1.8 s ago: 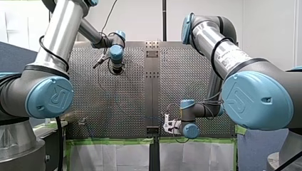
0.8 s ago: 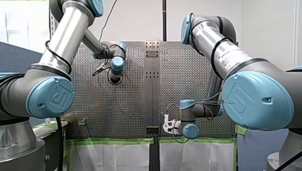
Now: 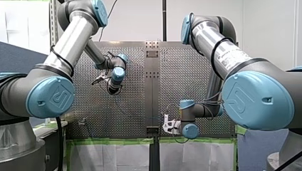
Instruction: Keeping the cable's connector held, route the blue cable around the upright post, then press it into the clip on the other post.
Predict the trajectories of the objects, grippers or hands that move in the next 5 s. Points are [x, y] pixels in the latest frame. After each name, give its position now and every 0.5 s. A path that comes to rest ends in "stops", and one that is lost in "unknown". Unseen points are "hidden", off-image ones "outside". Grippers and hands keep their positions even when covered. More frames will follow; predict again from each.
thin blue cable: [121, 111] [121, 111] [121, 112] [122, 113] [123, 114] [124, 115] [126, 115] stops
robot's left gripper: [114, 91] [115, 99] [120, 105] [122, 111] [127, 116] [136, 120] [144, 121] [153, 122] [160, 121] [156, 122] [151, 121]

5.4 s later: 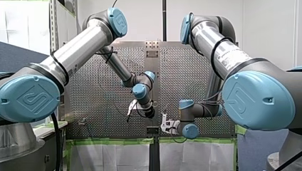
thin blue cable: [127, 114] [127, 114] [127, 114] [127, 114] [127, 114] [130, 114] [132, 113] [136, 113] [138, 113] [139, 113] [141, 113]
robot's right gripper: [172, 124] [171, 123] [169, 123] [169, 123] [169, 123] [174, 124] [181, 123] [186, 121] [190, 120] [192, 122] [196, 120]

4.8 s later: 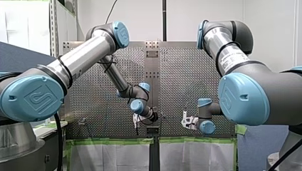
robot's right gripper: [194, 121] [197, 120] [197, 119] [199, 117] [200, 115] stops

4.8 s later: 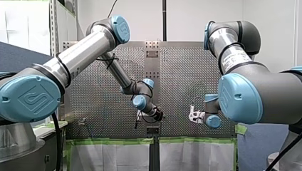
thin blue cable: [146, 111] [146, 111] [145, 106] [144, 103] [144, 102] [143, 102] [142, 100] [142, 99] stops
robot's left gripper: [163, 118] [162, 117] [161, 108] [157, 105] [148, 103] [142, 98] [137, 91] [131, 85] [129, 82] stops
robot's right gripper: [201, 115] [201, 115] [201, 115] [201, 115] [202, 115] [203, 115] [204, 111] [204, 104] stops

